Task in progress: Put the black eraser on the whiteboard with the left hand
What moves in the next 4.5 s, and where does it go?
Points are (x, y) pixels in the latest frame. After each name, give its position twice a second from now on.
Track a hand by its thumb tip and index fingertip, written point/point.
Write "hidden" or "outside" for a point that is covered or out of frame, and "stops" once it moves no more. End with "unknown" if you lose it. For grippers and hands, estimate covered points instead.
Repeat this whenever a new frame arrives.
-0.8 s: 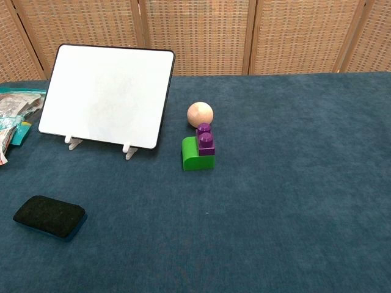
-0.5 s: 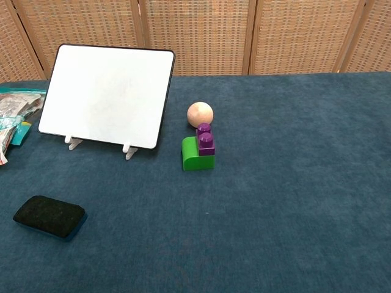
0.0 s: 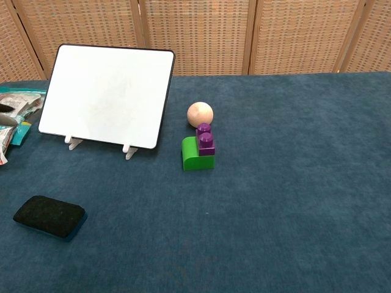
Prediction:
black eraser with blue base: (50, 218) (50, 218) (48, 209) (48, 138) (65, 65) (78, 61) (83, 80) (89, 81) stops
left robot hand: (0, 168)/(17, 124) (47, 233)/(79, 190) (55, 233)/(83, 198) (60, 159)/(79, 127) (82, 84)/(91, 52) (97, 75)/(100, 46) (100, 91)/(100, 57) (102, 87)/(97, 27) (72, 83)/(66, 12) (28, 87)/(23, 7)

